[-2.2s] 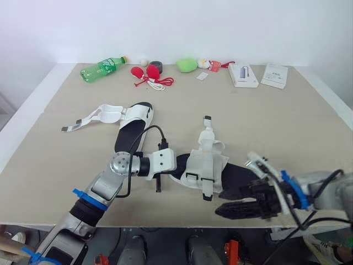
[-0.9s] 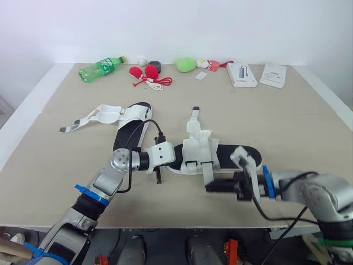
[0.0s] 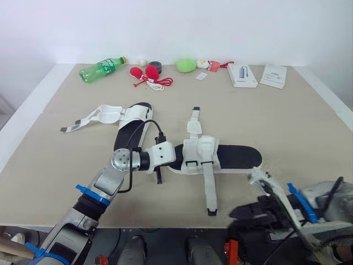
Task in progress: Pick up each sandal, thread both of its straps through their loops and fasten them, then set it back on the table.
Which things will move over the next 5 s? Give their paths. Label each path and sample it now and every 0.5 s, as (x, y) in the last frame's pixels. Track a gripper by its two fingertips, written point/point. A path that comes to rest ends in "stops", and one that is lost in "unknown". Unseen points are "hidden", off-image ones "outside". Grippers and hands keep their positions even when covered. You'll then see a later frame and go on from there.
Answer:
left gripper: (178, 162)/(178, 165) (178, 163)/(178, 166) (176, 163)/(176, 166) (176, 163)/(176, 166) (175, 163)/(175, 166) (176, 164)/(176, 166) (176, 164)/(176, 167) (176, 164)/(176, 167) (177, 164)/(177, 167) (177, 167)/(177, 170) (177, 170)/(177, 173)
right gripper: (229, 214)/(228, 227) (214, 172)/(224, 205) (206, 181)/(216, 199) (203, 178)/(209, 190) (200, 176)/(202, 181) (200, 167)/(202, 167) (201, 155)/(207, 148) (203, 142)/(211, 130) (191, 128)/(193, 124) (191, 128)/(192, 126) (194, 131)/(195, 130)

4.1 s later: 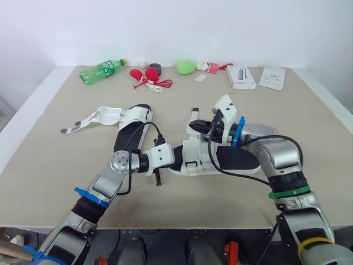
white and black strap sandal: (211, 158) (213, 161) (214, 165) (216, 167) stops
left gripper: (177, 164)/(177, 167) (177, 168)/(177, 170) (177, 171)/(177, 174) (177, 174)/(177, 177) stops
right gripper: (189, 125)/(189, 123) (192, 129)/(193, 127) (195, 132)/(196, 130) (196, 133)/(197, 132) (191, 126)/(192, 124) (185, 118)/(186, 117) (180, 128)/(180, 126) (179, 142)/(178, 140) (186, 148)/(185, 140) (207, 157)/(207, 128) (204, 204)/(207, 179)

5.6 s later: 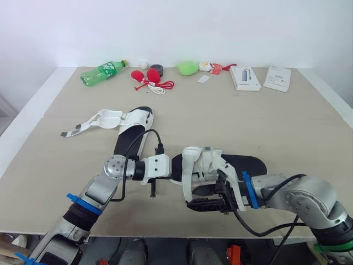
right gripper: (186, 205)/(192, 192) (186, 182)/(188, 177) (189, 169)/(190, 168) (193, 169)/(194, 167) (193, 171)/(194, 170) (192, 173)/(193, 172) (192, 171)/(193, 169) (193, 171)/(194, 168) (191, 166)/(196, 159) (190, 161)/(196, 153) (191, 164)/(193, 162)

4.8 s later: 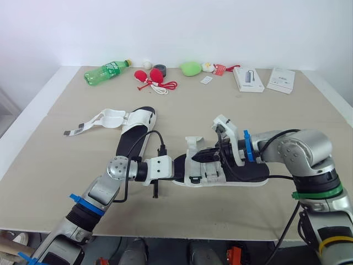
right gripper: (191, 158)/(193, 157) (190, 172)/(192, 170) (191, 184)/(195, 176) (192, 196)/(199, 181) (195, 203)/(202, 188) (199, 205)/(201, 199) (202, 196)/(205, 202) (205, 179)/(213, 200) (203, 175)/(213, 200) (195, 186)/(202, 197) (191, 185)/(193, 187)

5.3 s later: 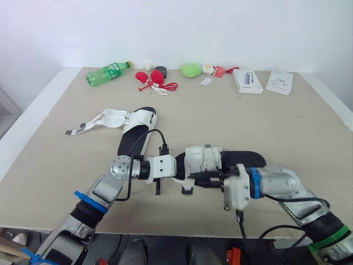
white and black strap sandal: (218, 166) (217, 165) (216, 163) (212, 154) (212, 154) (212, 154) (211, 155) (204, 157) (199, 158) (196, 158) (196, 158)
left gripper: (184, 175)/(184, 178) (184, 175)/(184, 177) (184, 173)/(184, 176) (185, 173)/(185, 176) (185, 173)/(185, 175) (185, 172)/(185, 175) (184, 172)/(184, 175) (178, 171)/(178, 175) (173, 167)/(172, 178) (169, 158)/(168, 185) (169, 158)/(168, 187)
right gripper: (189, 177)/(190, 181) (186, 155)/(188, 154) (188, 152)/(195, 141) (190, 121)/(199, 103) (186, 126)/(193, 114) (183, 132)/(187, 125) (185, 138)/(187, 134) (208, 148)/(212, 132) (217, 153)/(220, 131) (205, 151)/(205, 130) (200, 147)/(199, 126)

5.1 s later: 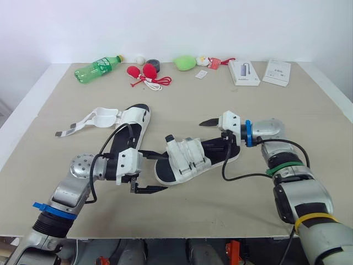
white and black strap sandal: (196, 158) (187, 167) (190, 171) (201, 163) (217, 146) (236, 134) (261, 132) stops
left gripper: (169, 158)/(168, 188) (169, 158)/(169, 189) (169, 159)/(170, 189) (170, 158)/(171, 188) (172, 156)/(173, 186) (175, 156)/(176, 186) (178, 155)/(179, 186) (176, 153)/(179, 182) (161, 146)/(171, 167) (147, 140)/(163, 151) (135, 134)/(157, 139)
right gripper: (200, 146)/(199, 125) (196, 155)/(187, 132) (197, 156)/(193, 146) (209, 152)/(208, 147) (228, 144)/(229, 138) (247, 136)/(249, 131) (266, 133)/(270, 129) (258, 136)/(270, 130) (234, 141)/(242, 129) (209, 147)/(214, 129) (189, 151)/(191, 129)

